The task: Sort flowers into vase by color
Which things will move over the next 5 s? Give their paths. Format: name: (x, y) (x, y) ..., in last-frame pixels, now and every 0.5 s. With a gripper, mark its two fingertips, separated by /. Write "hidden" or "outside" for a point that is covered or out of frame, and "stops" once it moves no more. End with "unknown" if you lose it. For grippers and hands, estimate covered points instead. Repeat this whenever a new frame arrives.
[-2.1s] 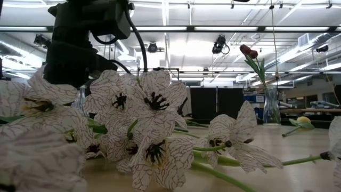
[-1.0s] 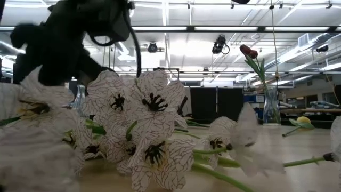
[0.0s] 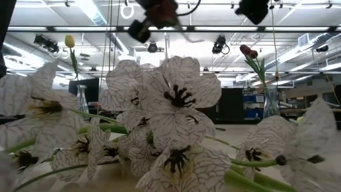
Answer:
red tulip sprig: (165, 16) (199, 3) hidden hidden (219, 3) (221, 3) (221, 3) (221, 3) (222, 3) (224, 3) (228, 4)
robot's left gripper: (183, 28)/(183, 27) outside outside outside outside outside outside outside outside outside outside
robot's right gripper: (241, 5)/(237, 13) outside outside outside outside outside outside outside outside outside outside

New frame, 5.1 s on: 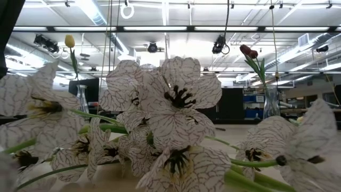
red tulip sprig: (229, 4) hidden hidden hidden (283, 13) (274, 24) (270, 30) (273, 35) (273, 45) (273, 51) (274, 58)
robot's left gripper: outside (219, 2)/outside (193, 52)/(203, 41) (152, 16)/(161, 9) outside outside outside stops
robot's right gripper: outside outside outside outside (286, 5)/(286, 5) (272, 28)/(272, 28) (267, 31)/(267, 32) (265, 39)/(265, 39) (270, 48)/(270, 48) (268, 56)/(268, 56) (268, 55)/(272, 56)

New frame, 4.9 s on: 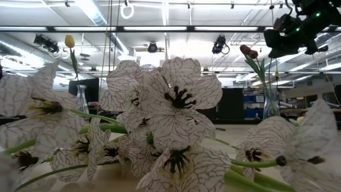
red tulip sprig: (274, 56) (272, 63) (271, 67) (271, 67) (271, 67) (271, 67) (271, 67) (270, 68) (265, 71) (263, 72) hidden
robot's left gripper: outside outside outside (102, 1)/outside (70, 38)/(31, 18) (178, 20)/(182, 5) (220, 49)/(228, 30) (241, 73)/(255, 57) (263, 96)/(279, 83) (252, 111)/(271, 105) (278, 101)/(301, 99)
robot's right gripper: (268, 55)/(272, 56) (269, 61)/(274, 62) (277, 47)/(284, 49) outside/(286, 4) outside outside (264, 1)/(257, 11) (300, 39)/(295, 44) (292, 29)/(291, 36) (266, 23)/(267, 31) (268, 16)/(269, 26)

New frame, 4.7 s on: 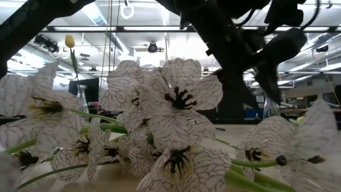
yellow tulip: (300, 125) (300, 125) (300, 125) (300, 125) hidden hidden hidden (223, 107) (231, 118) (233, 126) (233, 126)
robot's left gripper: (260, 106)/(281, 100) (286, 121)/(312, 123) (274, 115)/(297, 113) (272, 136)/(293, 134) (295, 146)/(295, 146) (214, 117)/(214, 117) (204, 90)/(204, 90) (226, 48)/(226, 48) (233, 28)/(233, 28) (246, 42)/(255, 37) (224, 105)/(258, 94)
robot's right gripper: (266, 23)/(268, 31) (265, 5)/(267, 18) outside/(264, 9) outside outside outside outside outside (288, 14)/(295, 28) (282, 5)/(285, 22) outside

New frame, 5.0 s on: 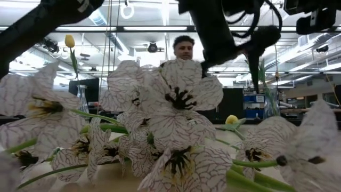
yellow tulip: (233, 126) (233, 126) (233, 126) (233, 126) (235, 126) (235, 126) (237, 120) (252, 98) (246, 63) (248, 124) (250, 125)
robot's left gripper: (224, 105)/(258, 94) (226, 122)/(251, 115) (227, 132)/(249, 126) (228, 134)/(236, 133) (225, 137)/(229, 136) (221, 138)/(232, 137) (223, 138)/(223, 138) (247, 86)/(247, 86) (238, 48)/(238, 48) (236, 50)/(241, 47) (209, 97)/(231, 88)

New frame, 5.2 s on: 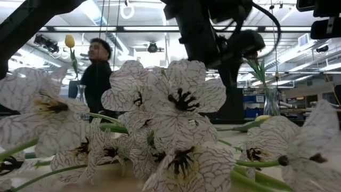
yellow tulip: (250, 125) (250, 125) (249, 125) (252, 94) (254, 62) (258, 2) hidden hidden hidden hidden hidden
robot's left gripper: (210, 112)/(233, 105) (212, 132)/(234, 130) (220, 135)/(230, 135) (234, 127)/(235, 127) (250, 65)/(251, 64) outside outside outside outside outside outside
robot's right gripper: outside outside outside outside outside outside outside/(289, 2) outside outside outside outside

